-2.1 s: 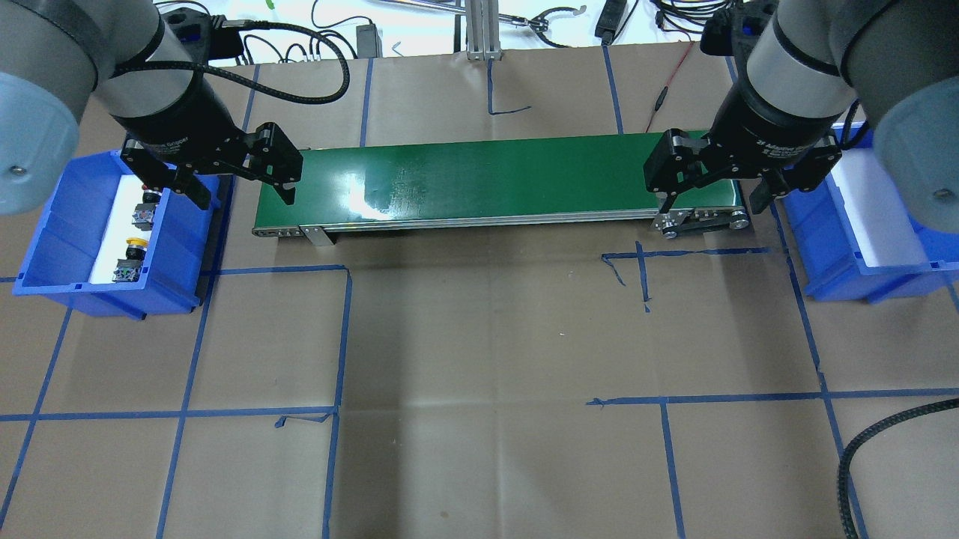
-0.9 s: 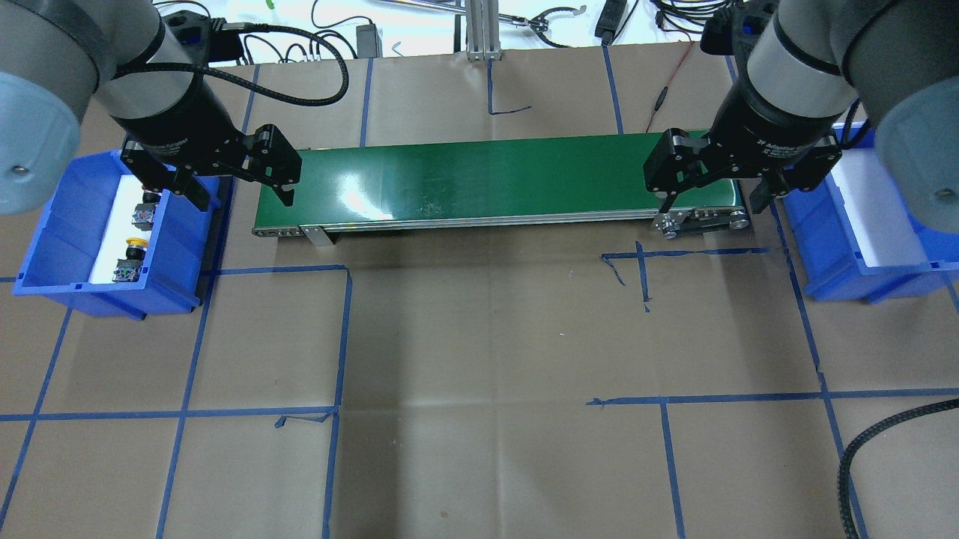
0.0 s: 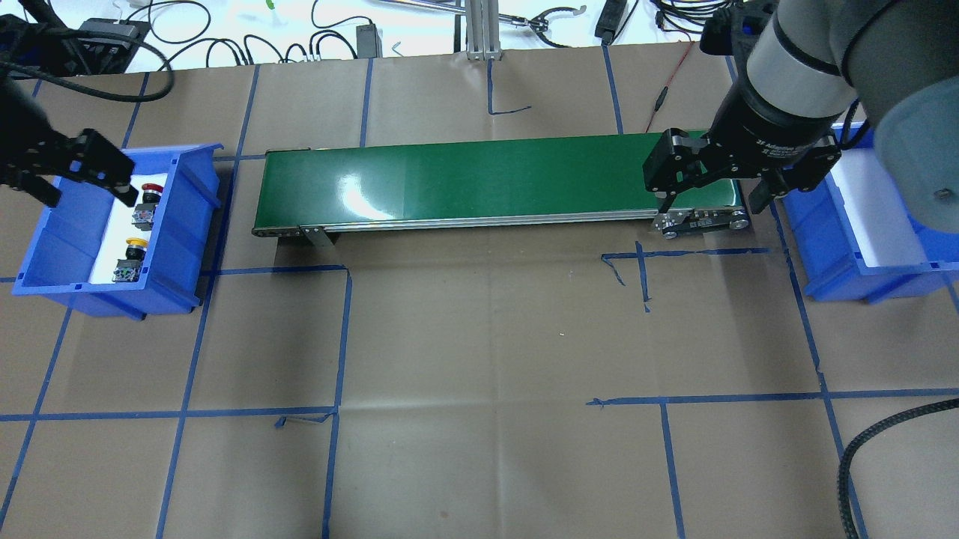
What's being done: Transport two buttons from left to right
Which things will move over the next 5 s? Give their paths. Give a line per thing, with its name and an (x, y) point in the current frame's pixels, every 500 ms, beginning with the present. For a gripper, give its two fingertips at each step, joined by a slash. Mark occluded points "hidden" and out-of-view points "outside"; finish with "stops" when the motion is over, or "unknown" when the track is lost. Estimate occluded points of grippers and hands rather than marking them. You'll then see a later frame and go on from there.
yellow push button: (130, 260) (130, 260) (130, 260) (130, 260) (130, 260) (130, 260) (130, 260) (128, 260) (103, 240) (60, 204) (64, 159)
robot's left gripper: (65, 201)/(137, 200) outside/(34, 227) (1, 216)/(64, 212) (46, 221)/(102, 218) (82, 241)/(134, 239) (103, 260)/(154, 258) (112, 268)/(159, 266) (117, 267)/(153, 265) (115, 255)/(137, 254) (52, 208)/(77, 207) (36, 167)/(64, 163)

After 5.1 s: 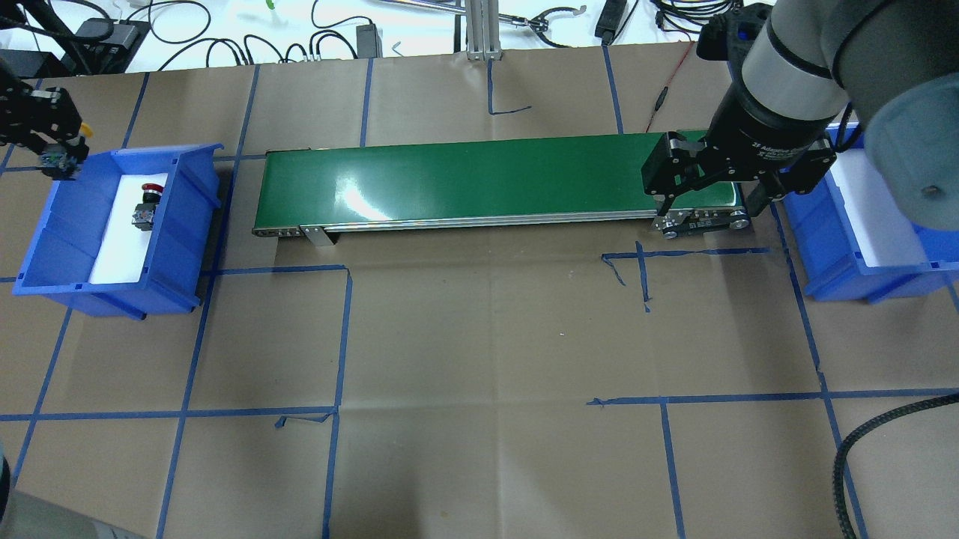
yellow push button: (64, 151) (191, 133) (272, 147) (309, 159) (318, 170) (326, 180) (342, 181) (354, 180) (368, 180) (381, 179) (395, 178)
robot's left gripper: (53, 160)/(81, 156) (188, 136)/(216, 131) (281, 150)/(306, 147) (305, 172)/(329, 169) (315, 187)/(337, 184) (313, 185)/(338, 182) (287, 172)/(339, 164) (242, 138)/(302, 128) (194, 118)/(258, 110) (75, 127)/(138, 123) (24, 145)/(84, 143)

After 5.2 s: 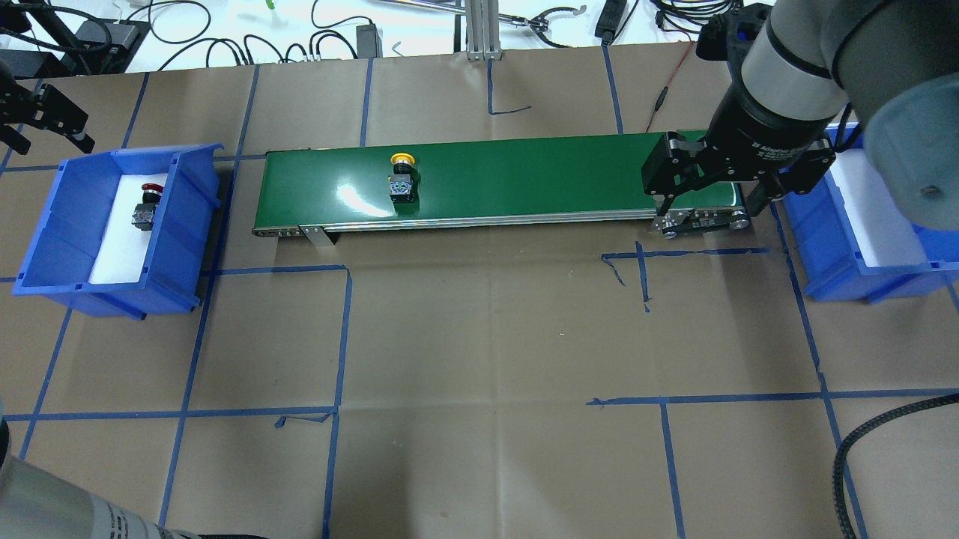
yellow push button: (402, 178) (415, 177) (430, 177) (443, 176) (456, 175) (468, 174) (481, 174) (494, 174) (507, 172) (521, 172) (533, 172)
red push button: (147, 207) (147, 207) (147, 207) (147, 207) (147, 207) (147, 207) (147, 206) (108, 188) (50, 165) (99, 145) (170, 134)
robot's left gripper: (29, 150)/(88, 149) (60, 162)/(114, 161) (87, 178)/(138, 177) (113, 200)/(161, 199) (121, 207)/(168, 205) (125, 208)/(168, 206) (137, 207)/(158, 205) (99, 189)/(122, 188) (35, 163)/(62, 162) (82, 140)/(109, 140) (158, 131)/(186, 131)
robot's right gripper: (662, 208)/(745, 209) (662, 209)/(745, 210) (659, 215)/(741, 216) (646, 214)/(721, 215) (635, 198)/(705, 198) (629, 188)/(697, 189) (627, 187)/(694, 188) (624, 189)/(690, 190) (603, 177)/(664, 180) (595, 172)/(653, 175) (590, 156)/(646, 161)

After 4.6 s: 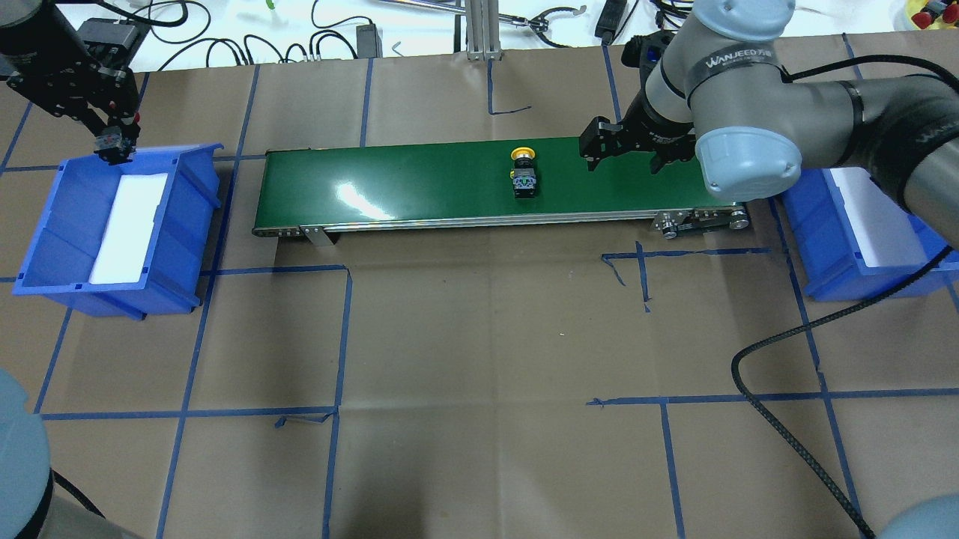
yellow push button: (524, 172) (536, 172) (549, 171) (561, 171) (574, 170) (588, 169) (601, 165) (615, 160) (691, 129) (854, 95) (939, 138)
red push button: (115, 139) (191, 134) (258, 140) (279, 157) (292, 167) (305, 176) (313, 179) (322, 182) (334, 182) (345, 181) (357, 181)
robot's left gripper: (104, 136)/(132, 136) (183, 129)/(211, 129) (247, 135)/(275, 134) (270, 155)/(294, 156) (290, 173)/(313, 175) (298, 175)/(319, 177) (298, 176)/(320, 178) (281, 166)/(326, 168) (255, 150)/(311, 152) (215, 151)/(282, 154) (192, 193)/(268, 191)
robot's right gripper: (593, 165)/(651, 168) (588, 156)/(644, 161) (575, 147)/(628, 154) (563, 153)/(616, 158) (556, 163)/(608, 168) (561, 171)/(613, 176) (579, 171)/(626, 175) (597, 168)/(622, 169) (667, 126)/(694, 123) (835, 96)/(866, 90) (918, 135)/(948, 130)

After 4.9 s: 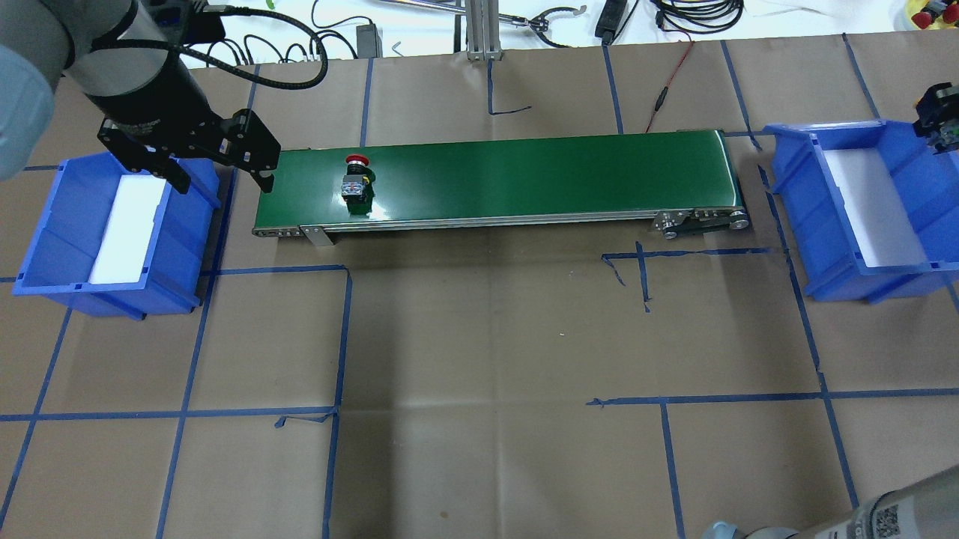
yellow push button: (944, 130) (905, 179) (885, 210) (880, 231) (876, 234) stops
red push button: (355, 181) (367, 180) (380, 179) (394, 178) (406, 178) (419, 176) (433, 176) (446, 175) (460, 175) (473, 174) (485, 173)
robot's left gripper: (192, 186)/(268, 184) (199, 218)/(275, 216) (206, 211)/(280, 208) (200, 198)/(275, 194) (200, 200)/(275, 197) (199, 198)/(274, 195) (195, 195)/(270, 193) (194, 188)/(270, 186) stops
robot's right gripper: (920, 126)/(951, 122) (884, 185)/(911, 179) (864, 217)/(890, 211) (862, 237)/(887, 232) (863, 235)/(890, 231) (863, 225)/(910, 217) (879, 163)/(939, 152) (838, 127)/(903, 122) (734, 127)/(797, 122) (686, 145)/(750, 136) (661, 145)/(724, 133)

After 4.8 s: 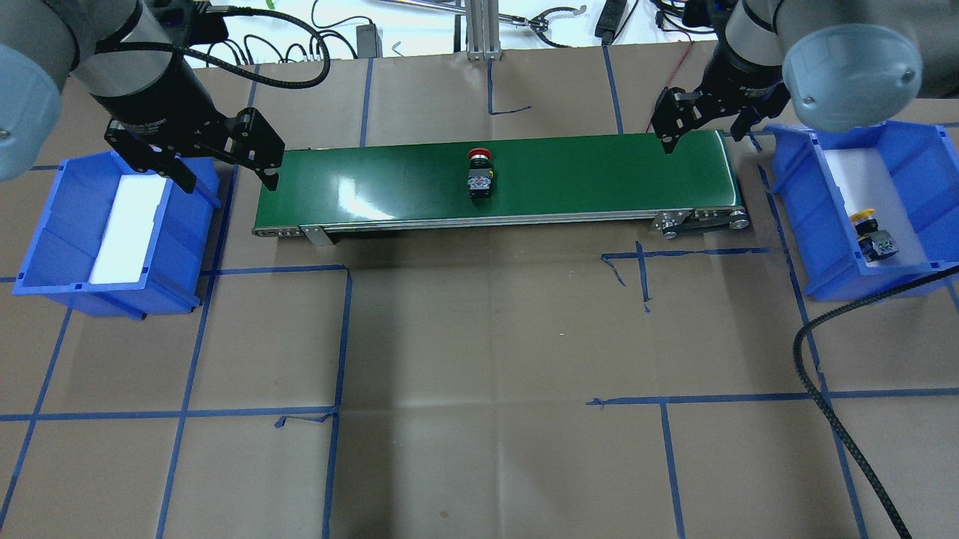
red push button: (479, 174) (493, 173) (506, 172) (520, 172) (535, 171) (547, 169) (561, 169) (575, 168) (587, 167) (611, 156) (674, 122)
robot's right gripper: (669, 147)/(732, 136) (657, 144)/(721, 132) (655, 145)/(719, 134) (644, 142)/(705, 131) (618, 140)/(675, 129) (584, 148)/(639, 144) (572, 148)/(626, 150) (559, 159)/(610, 163) (570, 174)/(607, 176) (589, 169)/(612, 170) (661, 128)/(686, 126)

